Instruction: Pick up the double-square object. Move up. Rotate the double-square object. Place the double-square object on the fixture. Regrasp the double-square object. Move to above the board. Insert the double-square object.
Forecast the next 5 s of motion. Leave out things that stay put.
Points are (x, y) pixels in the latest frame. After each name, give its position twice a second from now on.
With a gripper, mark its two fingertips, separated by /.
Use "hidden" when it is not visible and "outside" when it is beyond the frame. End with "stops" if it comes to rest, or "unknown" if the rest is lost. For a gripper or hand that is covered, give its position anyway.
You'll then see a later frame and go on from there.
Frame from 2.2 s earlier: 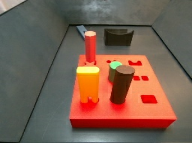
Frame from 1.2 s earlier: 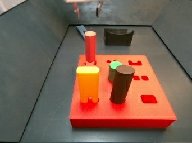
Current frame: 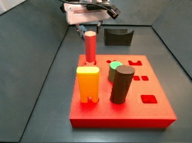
blue double-square block: (85, 33) (85, 33) (85, 33) (86, 32) (85, 31) (85, 25) (84, 17) (83, 12) (85, 13) (89, 13) (92, 13)
gripper: (97, 34)/(83, 37) (96, 35)/(82, 38) (93, 36)/(85, 38) (93, 36)/(86, 37) (92, 35)/(86, 36) (92, 29)/(85, 31) (91, 24)/(84, 25) (90, 16)/(82, 17) (90, 18)/(82, 17) stops

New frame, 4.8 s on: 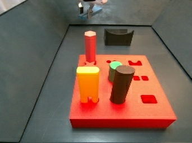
blue double-square block: (91, 13) (93, 14) (95, 15) (95, 16) (95, 18) (93, 19) (91, 19) (88, 19) (85, 22) (85, 31) (86, 37)
gripper: (89, 18)/(83, 17) (88, 19)/(84, 16) (87, 19)/(85, 16) (86, 19)/(87, 16) (85, 19)/(88, 16) (84, 19)/(89, 17) (83, 18)/(90, 17) (83, 18)/(90, 17) (82, 19)/(90, 19) (83, 29)/(90, 29) (80, 36)/(93, 36)

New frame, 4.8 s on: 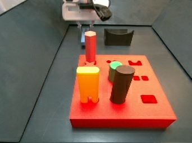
gripper: (83, 34)/(90, 34) (79, 34)/(95, 33) (78, 24)/(95, 23) (77, 16)/(95, 15) (78, 19)/(94, 16) (80, 20)/(92, 15) (83, 21)/(89, 15) (86, 21)/(87, 15) (89, 21)/(84, 15) (92, 20)/(81, 15) (94, 19)/(79, 16)

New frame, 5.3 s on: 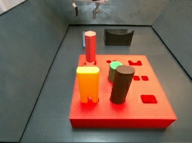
blue double-square block: (87, 39) (87, 39) (87, 39) (87, 39) (86, 38) (85, 33) (84, 23) (85, 12) (86, 3) (97, 5) (108, 8)
gripper: (94, 19)/(78, 17) (95, 18)/(78, 17) (94, 24)/(78, 24) (94, 33)/(78, 33) (90, 37)/(83, 37) (90, 29)/(83, 29) (90, 20)/(83, 20) (90, 8)/(82, 8) (93, 1)/(84, 1) (103, 3)/(94, 4) (112, 5)/(103, 6)

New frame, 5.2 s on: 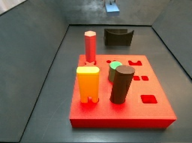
blue double-square block: (112, 8) (120, 2) (121, 0) (121, 5) (120, 21) (120, 29) (120, 32) stops
gripper: (115, 6)/(106, 7) (120, 2)/(111, 3) (125, 2)/(116, 2) (123, 11)/(115, 11) (122, 28)/(114, 28) (122, 36)/(115, 36) (128, 33)/(111, 32) (130, 19)/(112, 19) (135, 10)/(115, 9) outside outside

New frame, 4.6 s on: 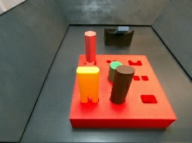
gripper: outside outside outside outside outside outside outside outside outside (133, 15)/(113, 15) (131, 27)/(112, 28)

